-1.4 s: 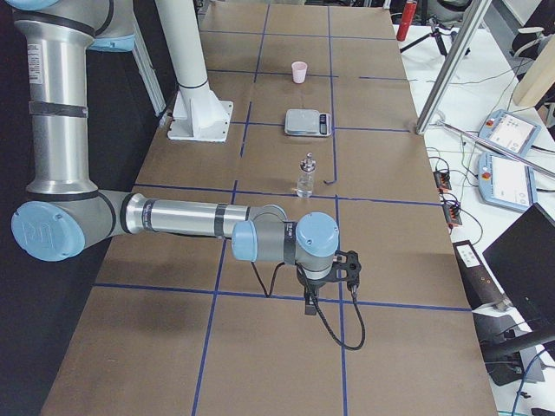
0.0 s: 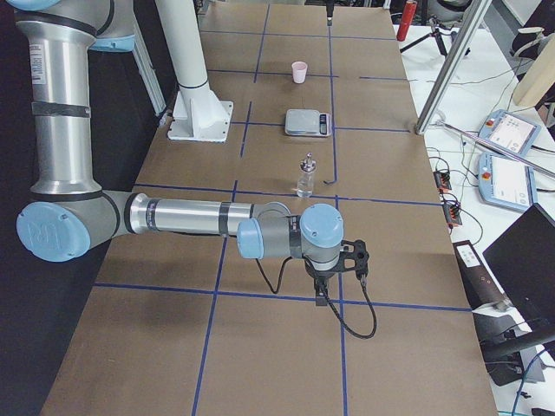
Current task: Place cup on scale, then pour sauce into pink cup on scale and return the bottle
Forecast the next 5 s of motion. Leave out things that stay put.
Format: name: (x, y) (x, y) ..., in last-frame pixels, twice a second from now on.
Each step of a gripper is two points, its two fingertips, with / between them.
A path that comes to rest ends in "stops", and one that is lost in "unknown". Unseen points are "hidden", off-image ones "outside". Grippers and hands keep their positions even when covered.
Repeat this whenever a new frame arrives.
pink cup: (299, 72) (299, 72) (299, 72) (299, 72) (299, 72) (299, 72) (299, 71) (307, 68) (309, 80) (304, 102) (303, 109)
robot's left gripper: (331, 20)/(331, 25) (310, 45)/(312, 53) (302, 54)/(304, 63) (302, 57)/(304, 66) (301, 59)/(303, 67) (298, 62)/(299, 70) (299, 67)/(299, 67) (307, 58)/(308, 59) (309, 74)/(309, 74) (300, 101)/(301, 102) (299, 108)/(299, 109)
robot's right gripper: (320, 266)/(321, 298) (321, 265)/(322, 297) (323, 263)/(324, 294) (324, 262)/(325, 293) (324, 261)/(326, 292) (324, 262)/(325, 293) (324, 262)/(325, 293) (323, 259)/(324, 291) (323, 254)/(324, 285) stops

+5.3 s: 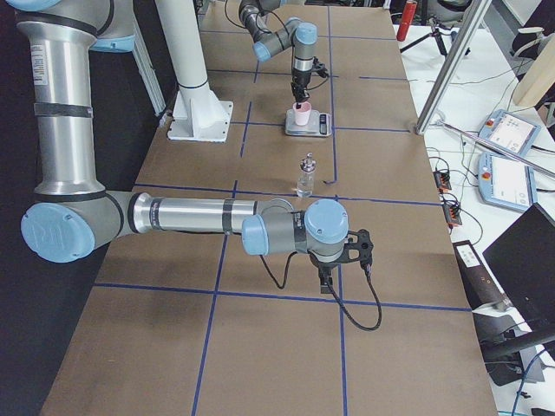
robot's left gripper: (299, 108)/(299, 108) (300, 107)/(300, 107) (301, 106)/(302, 106) (302, 97)/(309, 104) (302, 76)/(310, 84) (317, 49)/(324, 56) (333, 18)/(337, 26) outside/(340, 3) outside/(339, 2) outside/(336, 5) outside/(336, 6)
robot's right gripper: (324, 253)/(326, 284) (325, 253)/(327, 284) (325, 253)/(326, 285) (330, 249)/(333, 280) (333, 236)/(336, 267) (302, 178)/(299, 205) (285, 142)/(277, 164) (287, 141)/(279, 161) (293, 155)/(287, 175) (299, 164)/(295, 182) (301, 169)/(298, 185)

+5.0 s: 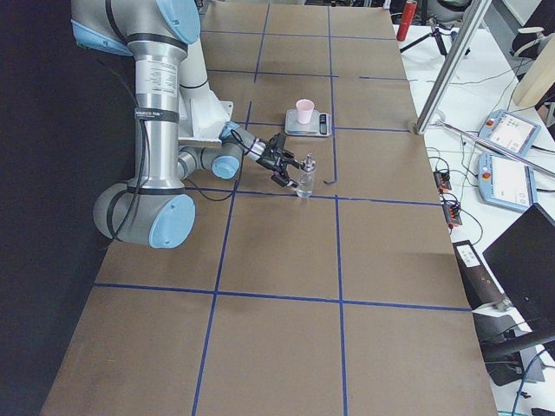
clear glass sauce bottle: (306, 178) (307, 178) (308, 178) (312, 171) (317, 155) (318, 135) (318, 115) stops
robot's left gripper: outside/(336, 6) outside/(336, 6) outside/(336, 5) outside/(337, 5) outside/(337, 5) outside outside outside/(326, 3) stops
robot's right gripper: (301, 169)/(298, 186) (310, 172)/(306, 188) (315, 173)/(312, 189) (321, 170)/(319, 181) (327, 149)/(327, 160) (331, 126)/(334, 133) (324, 116)/(330, 116) (321, 113)/(325, 106) (321, 123)/(324, 114) (321, 123)/(325, 112) (323, 118)/(325, 104)

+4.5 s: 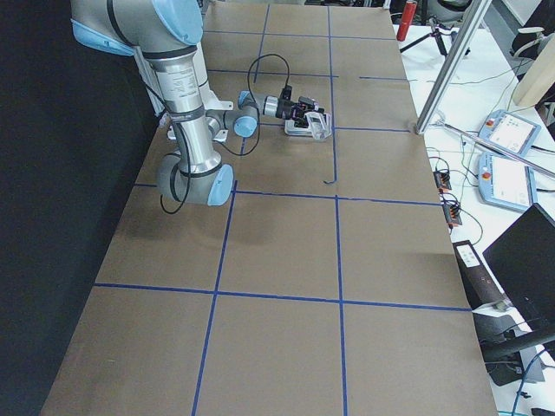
clear glass sauce bottle: (317, 122) (318, 118) (318, 114) (318, 111) (317, 116) (317, 122) (314, 123) (311, 123) (307, 122) (308, 144) (309, 167)
robot's right gripper: (321, 123)/(324, 112) (323, 118)/(325, 105) (323, 118)/(325, 103) (323, 116)/(325, 101) (323, 119)/(325, 105) (322, 123)/(324, 112) (319, 118)/(323, 113) (314, 116)/(316, 120) (315, 117)/(316, 127) (316, 137)/(316, 148) (318, 163)/(317, 175)

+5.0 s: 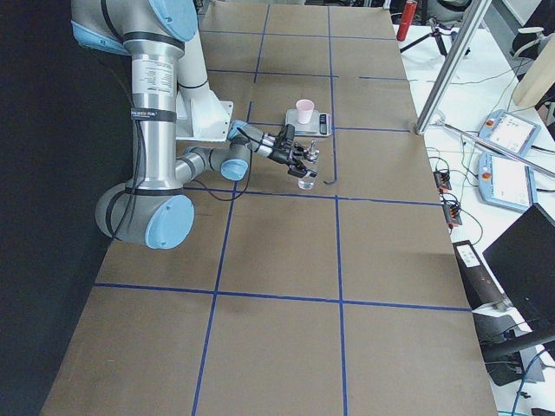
clear glass sauce bottle: (309, 169) (310, 173) (311, 178) (311, 182) stops
robot's right gripper: (318, 164)/(317, 176) (321, 168)/(318, 181) (321, 176)/(318, 188) (321, 178)/(318, 191) (320, 181)/(318, 193) (318, 174)/(315, 192) (313, 177)/(309, 194) (304, 173)/(300, 191) (288, 171)/(282, 187) (273, 154)/(266, 171) (277, 138)/(272, 160)

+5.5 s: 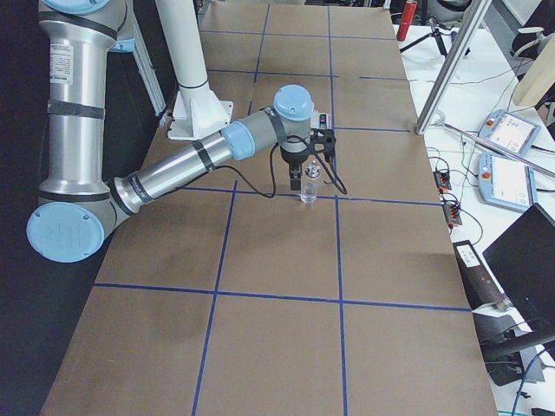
robot's right gripper: (295, 160)/(295, 186) (304, 219)/(311, 246) (300, 247)/(306, 275) (296, 249)/(300, 278) (294, 259)/(296, 289) (294, 262)/(296, 293) (296, 262)/(297, 293) (298, 262)/(299, 293) stops

